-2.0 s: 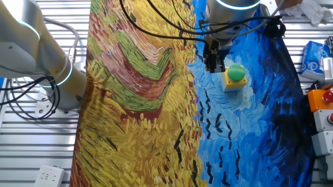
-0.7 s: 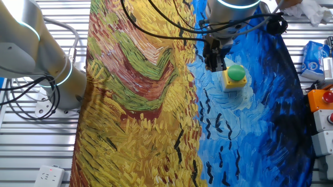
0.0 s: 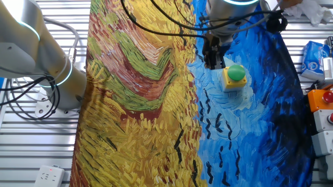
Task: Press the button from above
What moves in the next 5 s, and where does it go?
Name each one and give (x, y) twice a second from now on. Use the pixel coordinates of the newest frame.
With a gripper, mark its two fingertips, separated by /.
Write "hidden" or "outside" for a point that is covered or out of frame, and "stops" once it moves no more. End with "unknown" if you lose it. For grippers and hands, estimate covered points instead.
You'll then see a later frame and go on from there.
gripper: (208, 66)/(208, 66) (210, 63)/(210, 63) (210, 64)/(210, 64) (210, 64)/(210, 64) (211, 63)/(211, 63) (223, 60)/(223, 60) (240, 54)/(240, 54) (244, 59)/(244, 59) (242, 65)/(242, 65) (241, 67)/(241, 67) (241, 68)/(241, 68)

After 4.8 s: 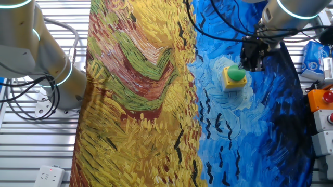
gripper: (241, 67)/(241, 67) (240, 69)/(240, 69) (240, 69)/(240, 69) (239, 70)/(239, 70) (238, 71)/(238, 71) (238, 72)/(238, 72) (246, 56)/(246, 56) (249, 56)/(249, 56) (248, 58)/(248, 58) stops

